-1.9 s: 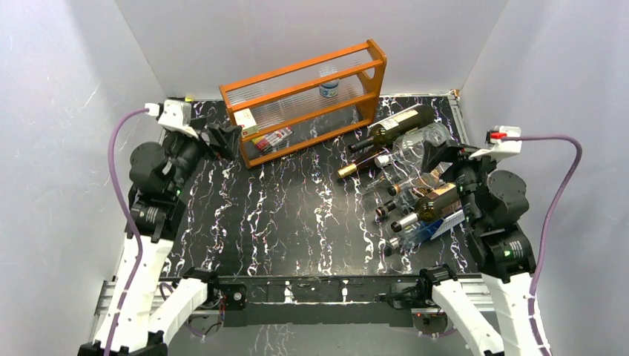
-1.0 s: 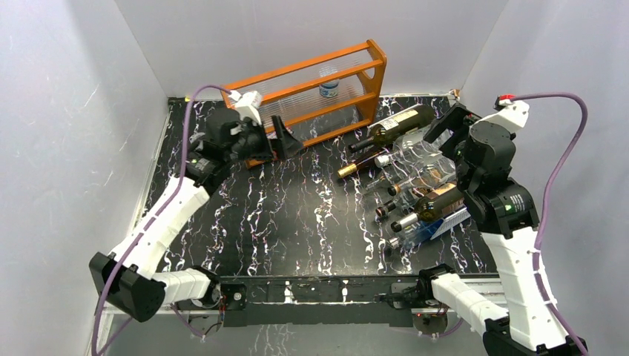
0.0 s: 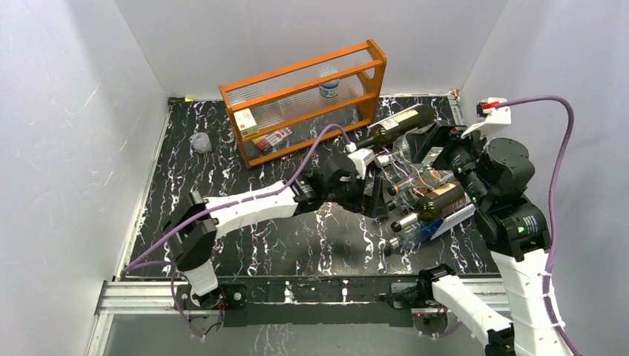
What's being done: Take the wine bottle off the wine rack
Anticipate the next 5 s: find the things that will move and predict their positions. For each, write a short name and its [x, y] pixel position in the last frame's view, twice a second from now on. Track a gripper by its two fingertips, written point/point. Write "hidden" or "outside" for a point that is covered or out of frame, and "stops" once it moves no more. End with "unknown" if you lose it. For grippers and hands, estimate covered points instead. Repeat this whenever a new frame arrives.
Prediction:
dark wine bottle with brown label: [434, 204] [434, 204] [434, 204] [434, 204] [434, 204] [433, 204] [431, 203] [430, 202] [427, 186] [358, 126] [300, 151]
robot's left gripper: [365, 204]/[388, 212] [389, 213]/[409, 218] [404, 220]/[418, 223] [409, 222]/[419, 224] [415, 227]/[422, 228] [412, 227]/[418, 228] [411, 224]/[417, 226] [411, 223]/[417, 224] [403, 200]/[408, 199] [325, 160]/[332, 159] [277, 196]/[285, 193]
robot's right gripper: [408, 133]/[441, 134] [410, 133]/[443, 134] [412, 133]/[445, 135] [412, 134]/[445, 135] [413, 134]/[446, 136] [414, 135]/[448, 136] [414, 134]/[448, 136] [414, 134]/[448, 136] [419, 124]/[454, 125] [400, 107]/[433, 102] [306, 155]/[327, 135]

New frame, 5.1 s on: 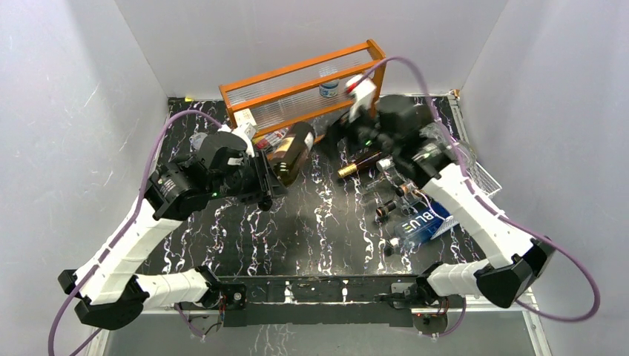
dark wine bottle with brown label: [290, 158] [278, 185] [279, 192] [282, 196] [289, 194] [293, 195] [296, 198] [299, 201] [305, 210] [313, 208] [317, 208]
robot's left gripper: [279, 194]/[287, 191] [266, 216]/[275, 214] [271, 222]/[280, 220] [273, 224]/[281, 221] [278, 222]/[287, 219] [280, 224]/[289, 222] [283, 227]/[291, 226] [284, 228]/[292, 227] [277, 203]/[307, 199] [284, 180]/[308, 187] [305, 176]/[318, 183]
robot's right gripper: [315, 143]/[338, 126] [302, 208]/[308, 177] [280, 216]/[279, 183] [278, 218]/[277, 186] [290, 220]/[292, 188] [292, 218]/[295, 186] [285, 216]/[286, 186] [288, 218]/[289, 189] [295, 222]/[303, 195] [299, 208]/[314, 188] [300, 208]/[316, 188]

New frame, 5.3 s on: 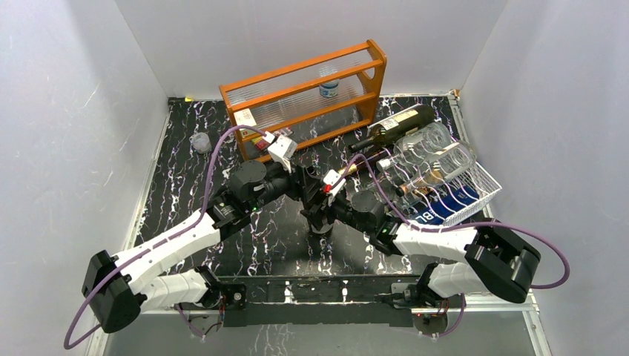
dark wine bottle with brown label: [317, 208] [305, 206] [267, 204] [229, 195] [215, 176] [214, 165] [214, 162] stops
robot's left gripper: [310, 171]/[323, 178] [305, 168]/[312, 172] [257, 166]/[265, 167] [205, 155]/[214, 153] [187, 143]/[195, 140] [193, 128]/[202, 126] [182, 131]/[213, 124] [211, 121]/[242, 120] [273, 157]/[293, 169] [270, 165]/[292, 178] [275, 169]/[297, 183]
robot's right gripper: [300, 209]/[316, 189] [296, 203]/[314, 180] [309, 190]/[333, 175] [317, 177]/[343, 167] [322, 173]/[348, 163] [327, 169]/[354, 159] [335, 172]/[363, 162] [366, 165]/[398, 156] [366, 162]/[396, 146] [388, 181]/[408, 155] [421, 211]/[423, 179]

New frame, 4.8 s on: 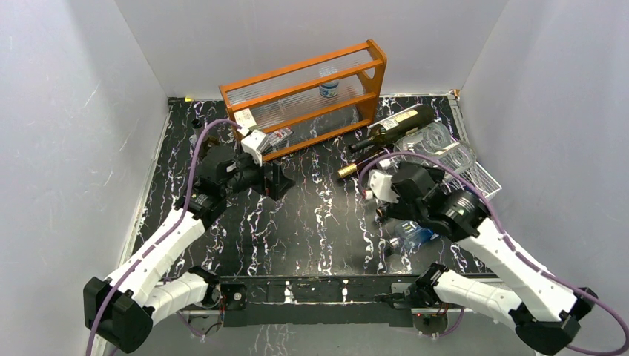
clear glass bottle with dark stopper: [441, 167] [441, 167] [441, 167] [441, 167] [440, 167] [439, 167] [437, 167] [429, 172] [419, 178] [367, 184] [297, 200]
robot's left gripper: [273, 168]/[295, 182] [275, 168]/[297, 183] [276, 170]/[298, 186] [276, 169]/[298, 186] [276, 170]/[298, 186] [278, 171]/[299, 187] [279, 172]/[300, 188] [279, 174]/[301, 189] [279, 174]/[301, 189] [269, 181]/[294, 190] [241, 187]/[269, 190]
robot's right gripper: [418, 202]/[427, 171] [420, 210]/[419, 181] [413, 196]/[412, 170] [409, 189]/[407, 174] [408, 190]/[406, 176] [412, 179]/[415, 166] [414, 169]/[423, 157] [425, 158]/[439, 150] [405, 152]/[419, 145] [347, 159]/[356, 151] [287, 178]/[294, 169]

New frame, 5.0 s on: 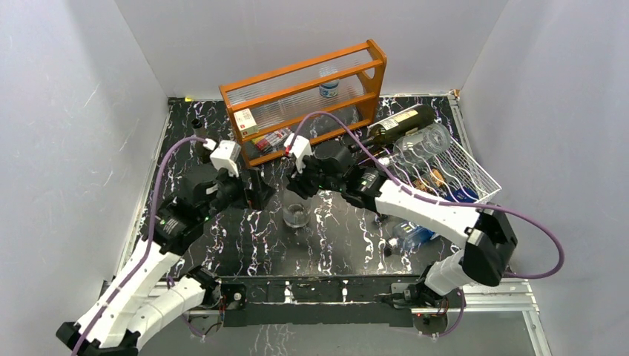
clear glass bottle with dark stopper: [297, 201] [298, 195] [299, 195] [299, 195] [295, 196] [270, 197] [213, 188] [190, 189] [183, 174] [188, 167] [187, 167]
robot's left gripper: [247, 184]/[275, 188] [246, 185]/[274, 188] [265, 172]/[291, 174] [285, 169]/[311, 174] [291, 165]/[308, 171] [290, 168]/[299, 171] [243, 172]/[252, 173] [189, 172]/[199, 170] [160, 165]/[167, 160] [161, 147]/[168, 142] [153, 148]/[176, 134]
robot's right gripper: [288, 184]/[295, 174] [281, 176]/[298, 158] [299, 158]/[326, 141] [370, 157]/[403, 149] [365, 165]/[398, 154] [359, 171]/[390, 157] [353, 177]/[383, 161] [350, 179]/[379, 162] [340, 182]/[367, 163] [340, 182]/[367, 165] [336, 175]/[365, 159]

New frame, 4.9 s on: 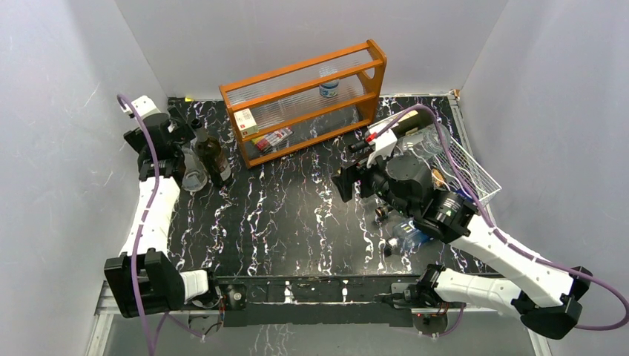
robot's left gripper: [149, 145]/[177, 128] [142, 135]/[174, 117] [246, 118]/[271, 124] [274, 136]/[295, 144] [274, 137]/[297, 146] stops
robot's right gripper: [333, 176]/[361, 161] [326, 174]/[355, 160] [353, 178]/[384, 169] [379, 175]/[407, 158] [390, 173]/[412, 152] [387, 169]/[404, 146] [386, 170]/[397, 145] [384, 175]/[390, 152] [387, 169]/[391, 149] [385, 163]/[388, 149] [390, 159]/[396, 146]

